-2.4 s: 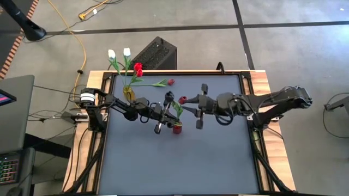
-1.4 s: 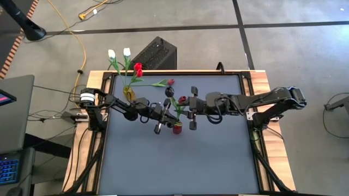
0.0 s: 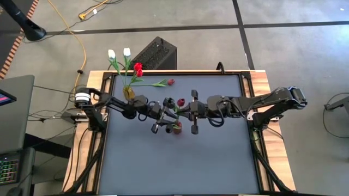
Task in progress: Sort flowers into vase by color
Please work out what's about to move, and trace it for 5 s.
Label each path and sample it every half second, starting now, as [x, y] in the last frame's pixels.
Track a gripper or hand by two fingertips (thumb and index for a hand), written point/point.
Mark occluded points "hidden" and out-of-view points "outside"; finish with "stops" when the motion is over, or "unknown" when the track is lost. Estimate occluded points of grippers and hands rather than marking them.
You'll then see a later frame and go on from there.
black tulip: [173, 112] [171, 113] [169, 115] [169, 115] [169, 116] [169, 117] stops
robot's left gripper: [178, 119]/[176, 123] [177, 115]/[175, 119] [177, 116]/[175, 120] [176, 116]/[174, 120] [176, 115]/[175, 119] [175, 110]/[174, 114] [169, 103]/[169, 107] [166, 103]/[167, 107] [166, 94]/[167, 98] [165, 79]/[166, 84] [159, 68]/[161, 73]
robot's right gripper: [175, 113]/[175, 112] [176, 114]/[176, 113] [175, 116]/[175, 115] [173, 120]/[173, 119] [174, 120]/[174, 119] [175, 120]/[175, 117] [179, 121]/[180, 114] [185, 122]/[185, 115] [188, 124]/[188, 117] [190, 127]/[189, 120] [191, 129]/[190, 121]

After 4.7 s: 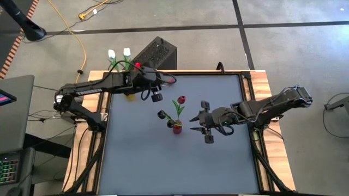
human hand: outside outside outside outside [103, 148]/[91, 142] [106, 152]/[94, 145] [111, 152]/[100, 145] [115, 148]/[104, 141] [128, 148]/[117, 141] [137, 150]/[128, 142] [145, 154]/[137, 146]
robot's left gripper: [162, 76]/[164, 81] [156, 57]/[158, 62] [132, 29]/[135, 32] [120, 30]/[124, 32] [120, 40]/[123, 42] [125, 43]/[128, 45] [129, 47]/[131, 49] [128, 40]/[132, 43] [143, 29]/[146, 31] [151, 23]/[154, 26] [160, 33]/[163, 36]

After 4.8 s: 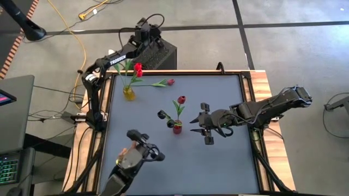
dark red tulip: [155, 84] [155, 84] [155, 84] [155, 84] [155, 84] [155, 84] [155, 85] [155, 85] [155, 85] [157, 84] [161, 78]
human hand: [142, 151]/[134, 142] [151, 160]/[142, 151] [149, 163]/[141, 153] [148, 171]/[140, 162] [147, 179]/[139, 168] [146, 181]/[139, 171] [145, 183]/[138, 174] [144, 185]/[137, 175] [143, 186]/[136, 176] [143, 185]/[137, 175] [147, 181]/[139, 171]
robot's left gripper: [157, 26]/[159, 29] [164, 43]/[166, 46] [163, 53]/[164, 56] [158, 67]/[159, 70] [157, 75]/[157, 78] [157, 79]/[157, 82] [155, 80]/[155, 84] [153, 81]/[153, 85] [150, 83]/[150, 86] [150, 85]/[150, 85] [156, 80]/[156, 80]

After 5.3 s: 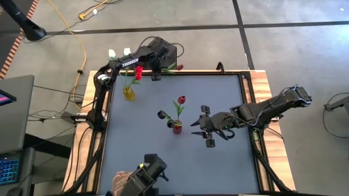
dark red tulip: [165, 71] [171, 51] [167, 29] [156, 37] [144, 52] [133, 86] [124, 106] [145, 117] [167, 128] [175, 130] [178, 129]
human hand: [149, 177]/[141, 167] [149, 174]/[141, 161] [134, 184]/[128, 171] outside outside outside outside outside outside outside outside
robot's left gripper: [159, 71]/[159, 71] [167, 52]/[167, 52] [167, 34]/[167, 34] [151, 27]/[151, 27] [146, 60]/[146, 60] [144, 93]/[144, 93] [138, 113]/[138, 113] [157, 139]/[157, 139] [179, 136]/[179, 136] [181, 129]/[181, 129] [181, 129]/[181, 129]
robot's right gripper: [192, 133]/[191, 126] [192, 134]/[191, 127] [193, 134]/[193, 127] [193, 133]/[192, 126] [193, 134]/[193, 127] [199, 149]/[198, 141] [205, 156]/[205, 148] [206, 153]/[205, 146] [204, 149]/[204, 141] stops

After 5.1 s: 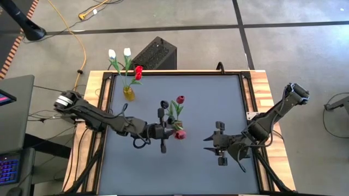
dark red tulip: [178, 129] [179, 127] [179, 123] [178, 120] [177, 118] [177, 120] [182, 121] [186, 121] stops
robot's left gripper: [182, 129]/[182, 129] [183, 126]/[183, 126] [183, 122]/[183, 122] [179, 120]/[179, 120] [178, 120]/[178, 120] [177, 124]/[177, 124] [175, 125]/[175, 125] [176, 126]/[176, 130] [168, 128]/[168, 135] [166, 131]/[165, 139] [156, 129]/[156, 137]
robot's right gripper: [204, 148]/[204, 141] [205, 150]/[205, 142] [205, 150]/[205, 142] [205, 150]/[205, 142] [205, 150]/[204, 142] [205, 150]/[204, 142] [204, 150]/[204, 142] [204, 150]/[204, 142] [204, 150]/[204, 143] [204, 150]/[204, 142] [200, 136]/[200, 130]

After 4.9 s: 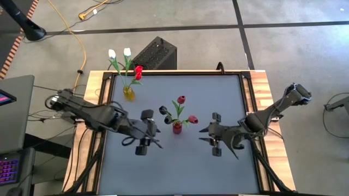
robot's left gripper: [160, 132]/[159, 140] [141, 107]/[142, 114] [123, 91]/[125, 98] [118, 92]/[120, 98] [123, 98]/[125, 103] [129, 105]/[130, 110] [133, 111]/[134, 116] [135, 113]/[135, 119] [135, 118]/[135, 124] stops
robot's right gripper: [200, 139]/[200, 133] [204, 122]/[205, 117] [215, 106]/[216, 102] [219, 105]/[220, 101] [224, 105]/[225, 101] [223, 110]/[223, 107] [221, 114]/[221, 112] [219, 118]/[219, 118] stops

